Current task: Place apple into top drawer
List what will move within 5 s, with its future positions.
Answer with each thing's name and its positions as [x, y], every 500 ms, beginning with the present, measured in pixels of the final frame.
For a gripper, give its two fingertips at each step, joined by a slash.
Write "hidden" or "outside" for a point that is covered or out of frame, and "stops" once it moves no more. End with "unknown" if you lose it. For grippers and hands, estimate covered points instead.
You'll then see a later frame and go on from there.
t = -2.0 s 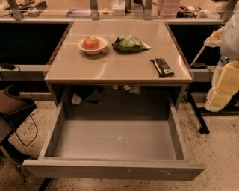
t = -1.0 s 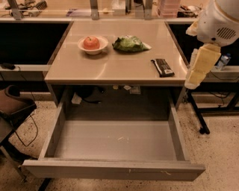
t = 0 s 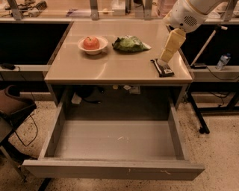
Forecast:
robot gripper with yellow fingers: [161, 63]/[164, 22] [154, 61]/[155, 22] [138, 55]/[139, 19] [123, 46]/[125, 12] [115, 34]/[122, 1] [107, 32]/[114, 0] [98, 30]/[106, 0] [90, 35]/[97, 1] [90, 39]/[96, 3] [85, 50]/[90, 19] [83, 56]/[89, 27]

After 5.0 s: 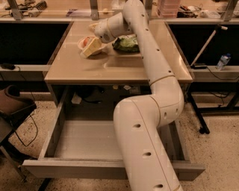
red apple: [91, 44] [91, 44] [91, 44] [91, 44] [91, 44] [91, 44] [91, 44] [93, 43] [99, 40] [100, 40] [102, 40]
white bowl: [93, 45] [93, 45] [93, 45] [93, 45] [93, 45] [93, 45] [93, 45] [95, 44] [102, 42] stops
robot gripper with yellow fingers: [83, 56]/[89, 27] [83, 42]/[93, 15] [84, 23]/[98, 0] [82, 37]/[95, 11] [82, 47]/[94, 21] [84, 47]/[97, 21] [84, 47]/[98, 21] [86, 47]/[98, 25] [88, 43]/[96, 29] [89, 40]/[95, 30] [90, 35]/[94, 29]

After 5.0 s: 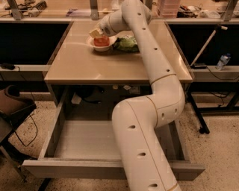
robot gripper with yellow fingers: [90, 35]/[94, 29] [95, 22]/[98, 17] [96, 11]/[99, 7] [95, 12]/[99, 7] [93, 18]/[102, 5] [92, 23]/[104, 3] [91, 28]/[106, 1] [95, 30]/[109, 3] [90, 39]/[104, 11] [90, 38]/[106, 11] [94, 37]/[113, 13]

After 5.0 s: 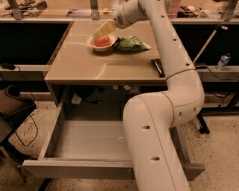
robot gripper with yellow fingers: [94, 37]/[113, 13] [93, 38]/[111, 15] [91, 40]/[109, 17] [91, 40]/[108, 18] [92, 40]/[109, 18] [93, 42]/[109, 20] [93, 44]/[108, 24] [92, 44]/[107, 25] [93, 43]/[106, 29] [95, 42]/[106, 34] [95, 40]/[106, 34]

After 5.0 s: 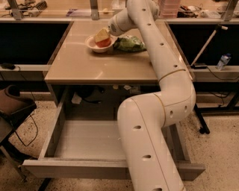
red apple: [103, 40] [108, 31] [124, 22] [137, 17] [137, 18] [139, 15] [136, 12] [136, 19] [133, 18] [126, 12] [122, 9]
robot gripper with yellow fingers: [95, 40]/[106, 34] [100, 30]/[112, 25] [115, 19]/[129, 16] [126, 13]/[143, 11] [126, 15]/[142, 13] [127, 11]/[146, 10] [124, 7]/[143, 7] [124, 13]/[144, 13] [120, 10]/[143, 12] [113, 4]/[137, 8] [109, 0]/[133, 6]

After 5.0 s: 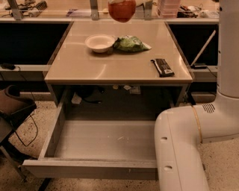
red apple: [122, 9] [111, 19] [109, 32] [113, 26] [108, 23] [114, 49] [111, 62] [109, 61] [107, 60] [134, 38] [192, 5]
robot gripper with yellow fingers: [109, 0]/[133, 6] [98, 13]/[121, 16] [98, 26]/[119, 29] [102, 14]/[127, 25] [96, 11]/[121, 25] [103, 40]/[125, 48] [99, 54]/[122, 58] [97, 54]/[121, 58] [95, 54]/[118, 56] [121, 29]/[147, 34] [177, 0]/[209, 2]

